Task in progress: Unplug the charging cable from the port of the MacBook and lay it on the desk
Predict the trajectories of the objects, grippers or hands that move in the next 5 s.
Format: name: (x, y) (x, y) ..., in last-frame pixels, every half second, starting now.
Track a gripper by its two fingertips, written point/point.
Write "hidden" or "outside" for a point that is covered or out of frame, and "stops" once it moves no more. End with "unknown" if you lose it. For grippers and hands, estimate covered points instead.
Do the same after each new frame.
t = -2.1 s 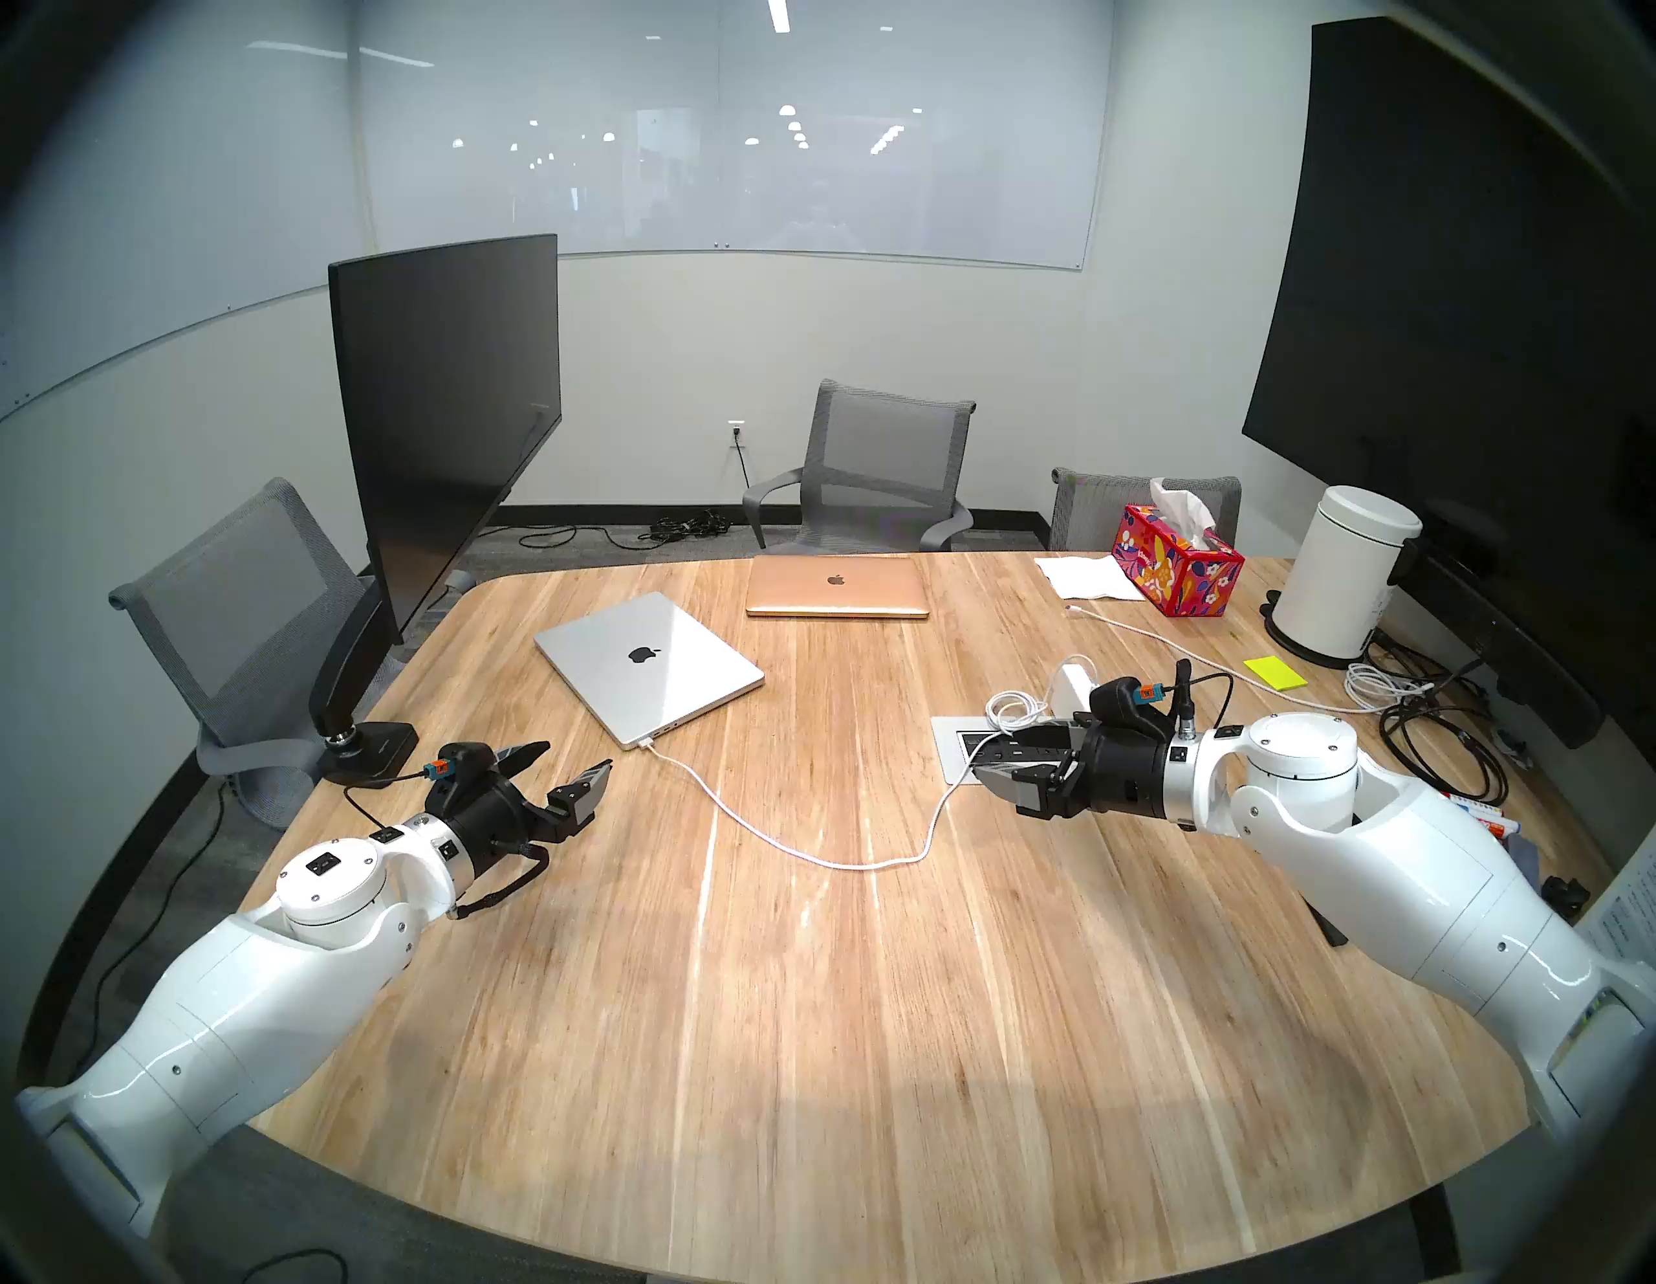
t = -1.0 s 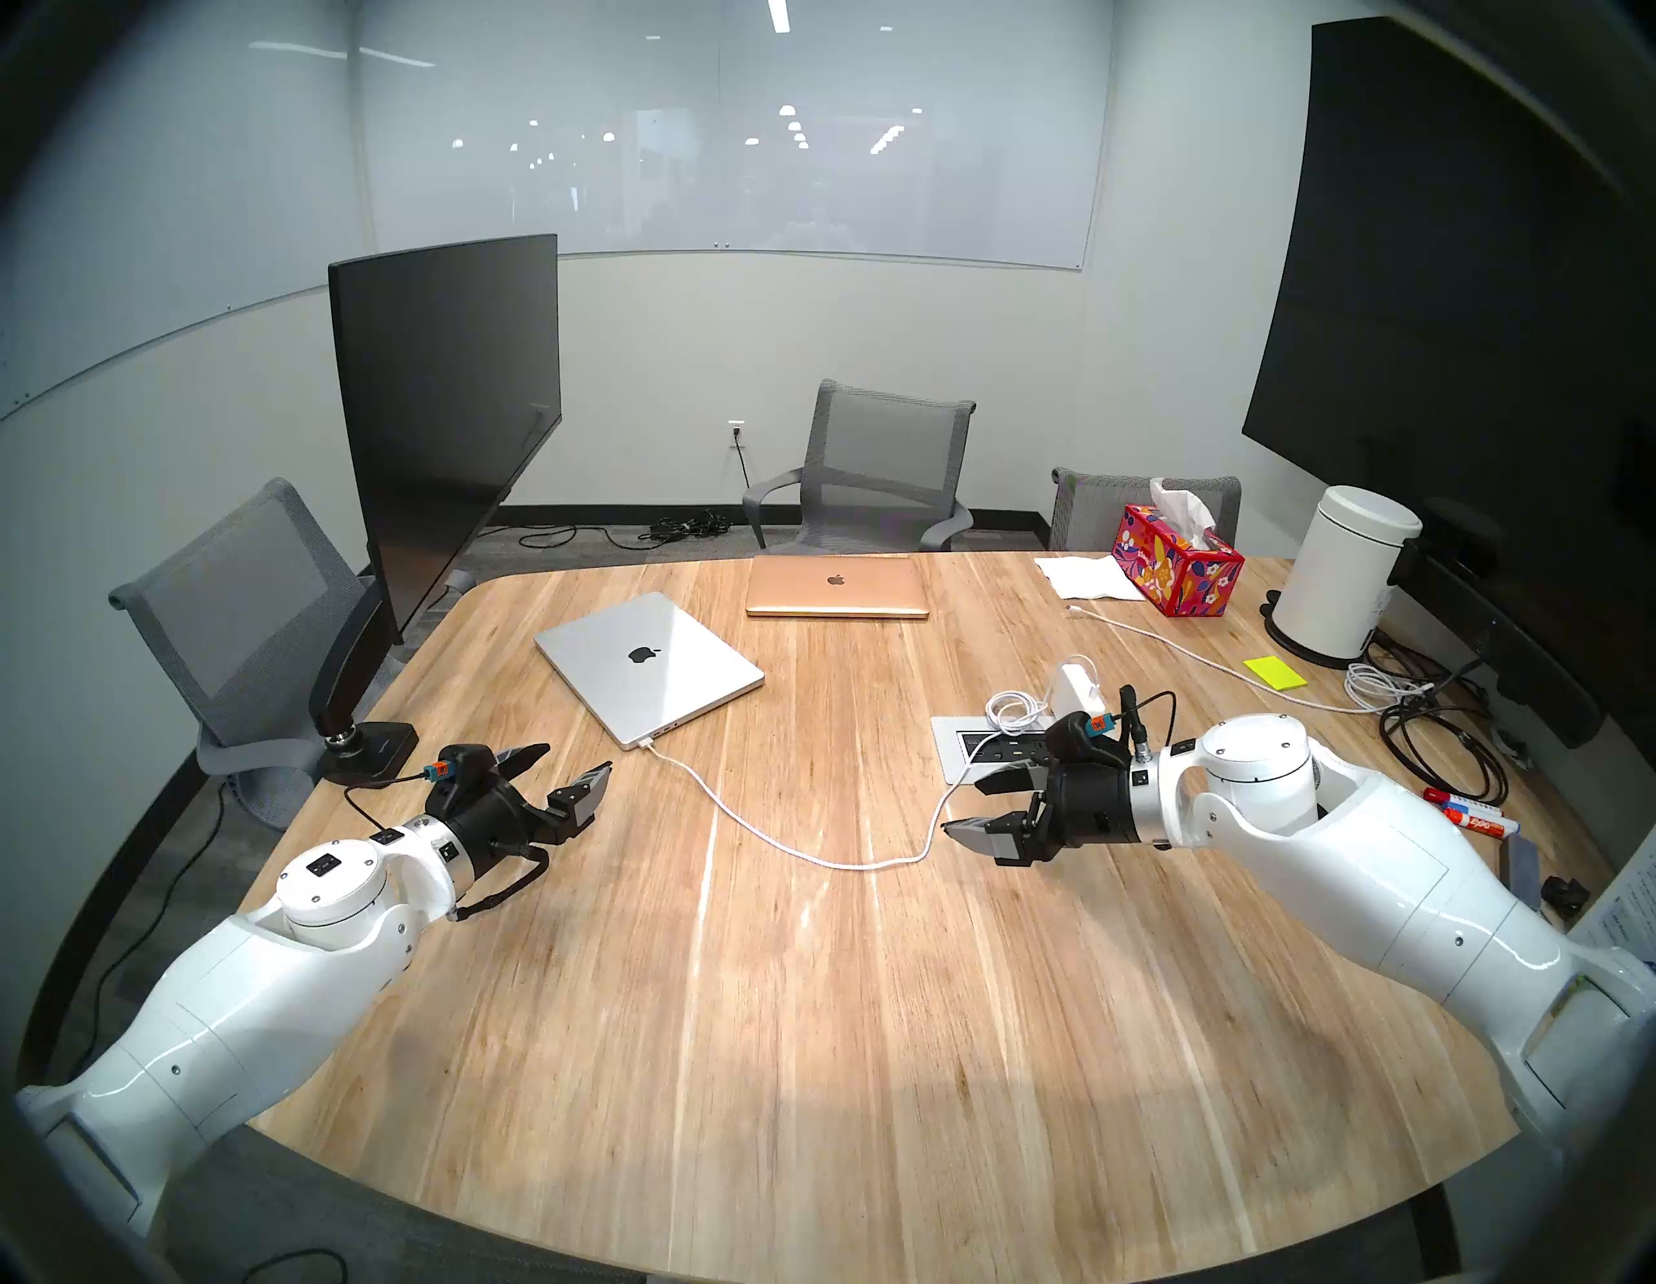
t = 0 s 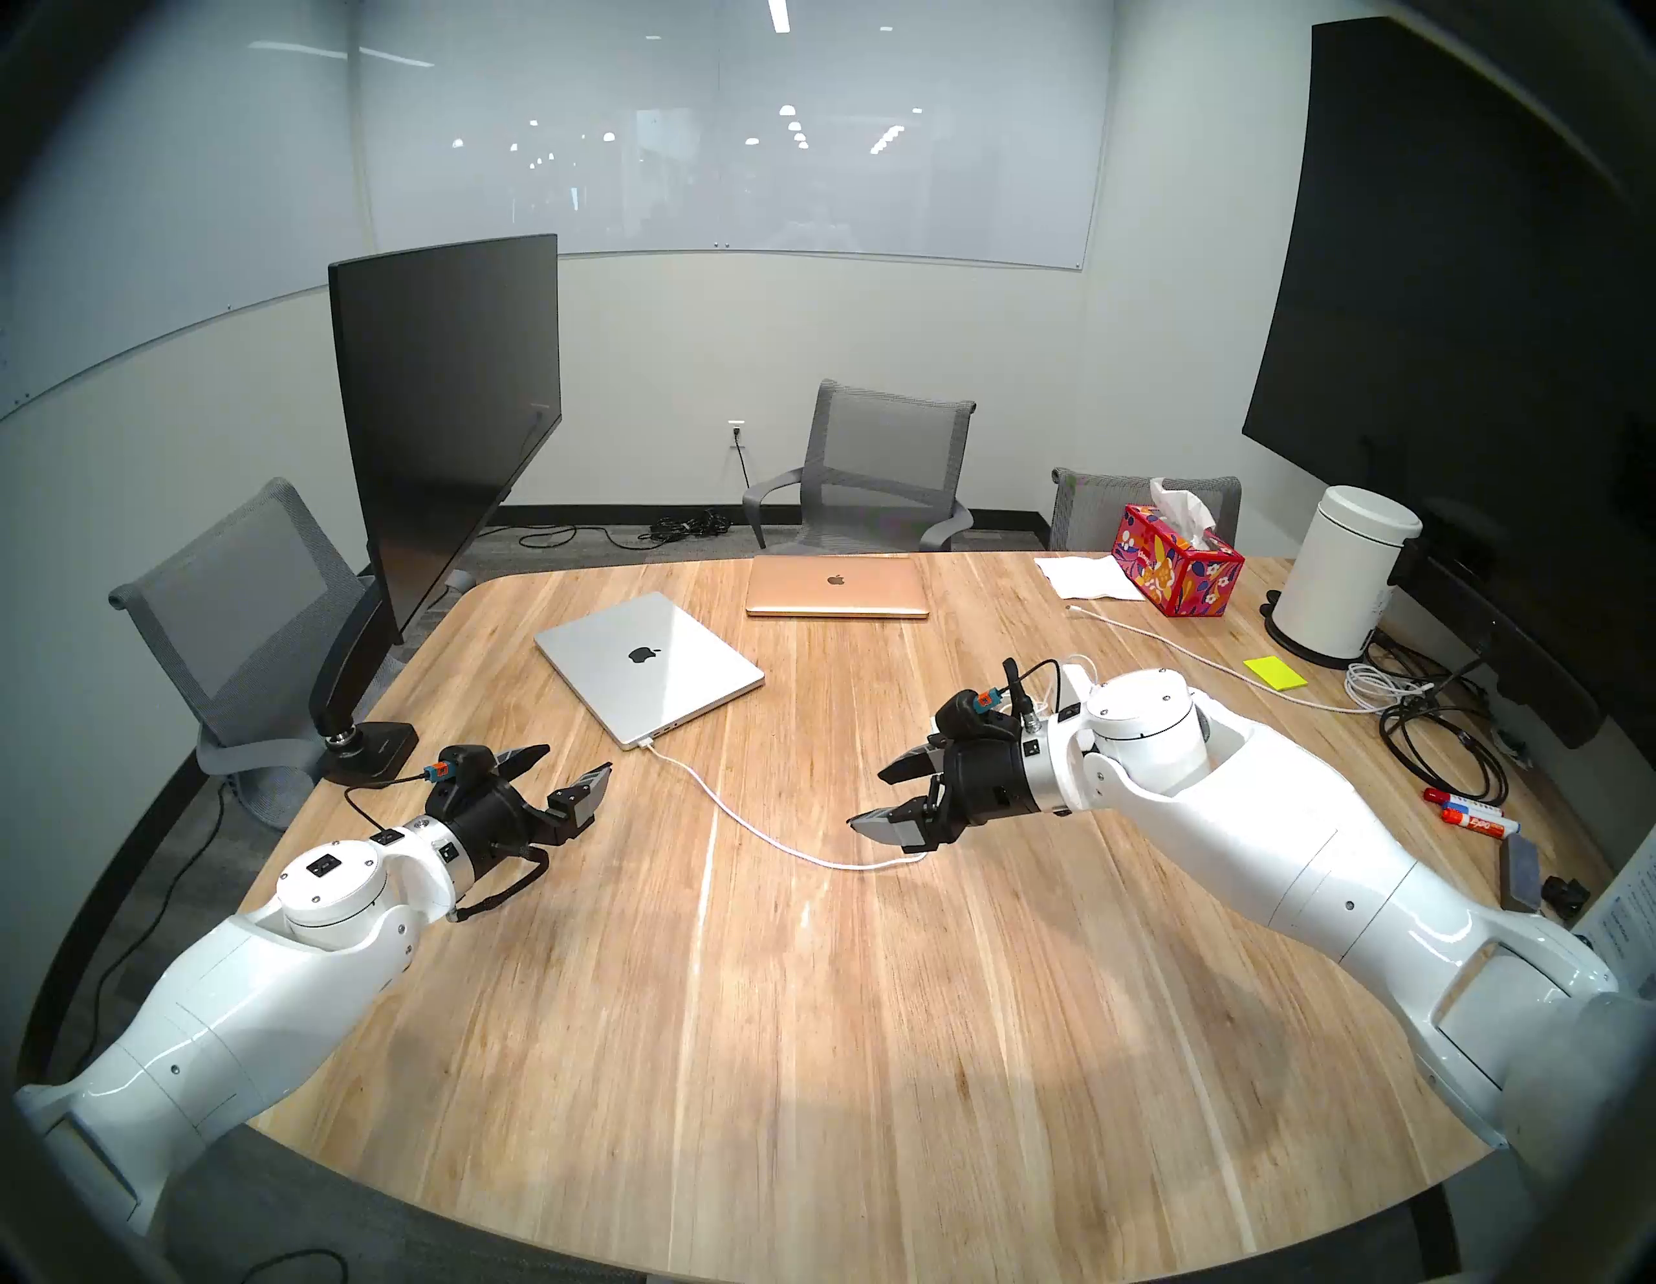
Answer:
robot's left gripper: (559, 733)/(616, 749) (559, 733)/(616, 749) (559, 733)/(616, 749) (559, 733)/(616, 749) (559, 733)/(616, 749) (559, 733)/(616, 749) (546, 735)/(603, 752) (522, 733)/(580, 749) (497, 735)/(556, 748) (481, 738)/(541, 751) (481, 737)/(540, 750)
robot's right gripper: (879, 778)/(852, 825) (836, 781)/(807, 828) (794, 774)/(760, 818) (760, 767)/(719, 808) (722, 769)/(678, 811) (703, 758)/(658, 799) (697, 753)/(651, 793) (694, 752)/(647, 792) (698, 753)/(652, 791) (702, 751)/(657, 790) (714, 763)/(672, 803)

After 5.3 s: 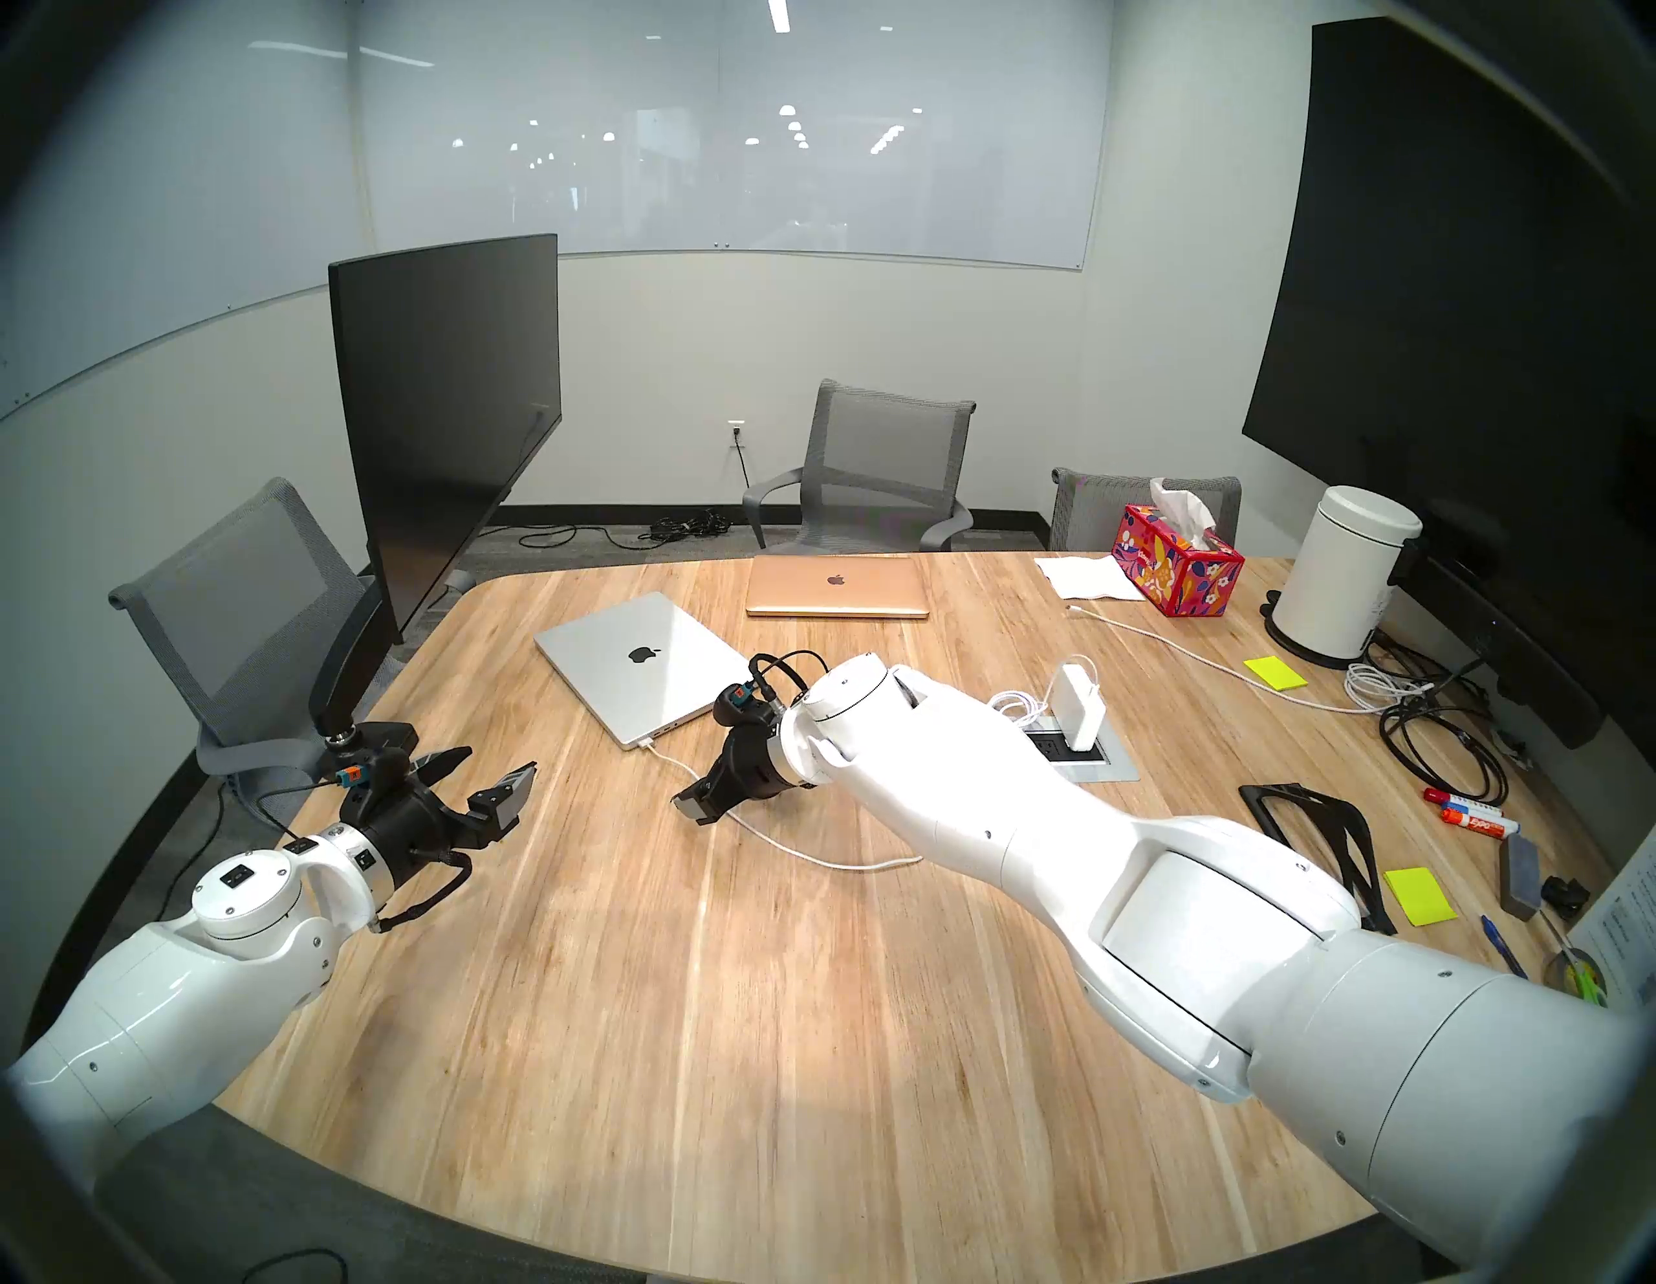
white charging cable: (844, 865) (844, 865) (844, 865) (844, 865) (843, 864) (841, 862) (839, 858) (838, 851) (838, 853) (861, 867) (901, 884)
robot's right gripper: (718, 761)/(677, 803) (706, 752)/(665, 794) (698, 758)/(656, 800) (701, 758)/(659, 800) (679, 772)/(670, 782) (670, 777)/(668, 779) (667, 764)/(666, 766) (682, 726)/(680, 727) (683, 723)/(682, 725) (716, 730)/(714, 732) (783, 736)/(782, 737)

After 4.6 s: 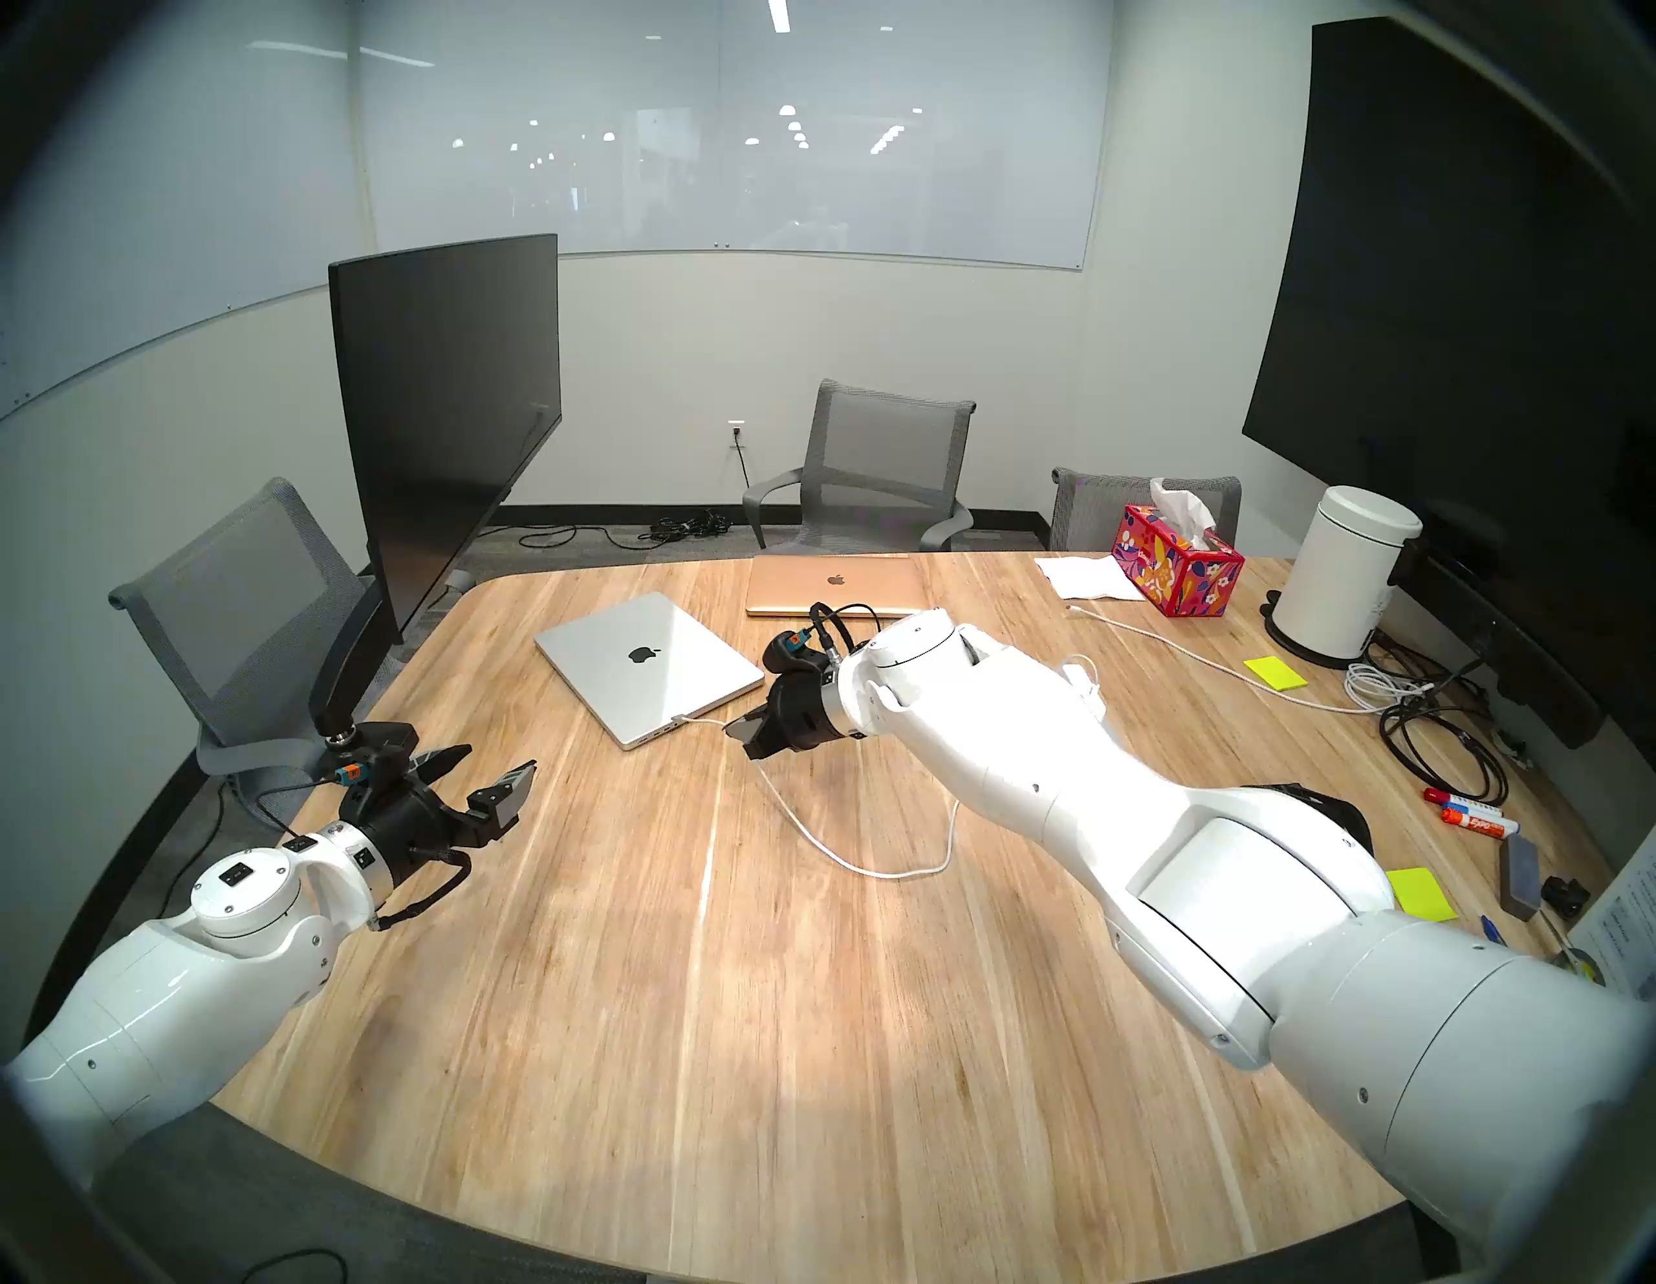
white charging cable: (867, 870) (910, 887) (945, 897) (983, 907) (1004, 914) (1021, 921) (1024, 926) (1014, 932) stops
robot's right gripper: (728, 731)/(726, 732) (794, 738)/(793, 739) (848, 744)/(847, 745) (892, 757)/(890, 758) (930, 779)/(928, 780) (950, 807)/(948, 808) (949, 814)/(947, 815) (946, 815)/(935, 821) (967, 786)/(920, 810) (993, 717)/(945, 737) (1006, 720)/(961, 742)

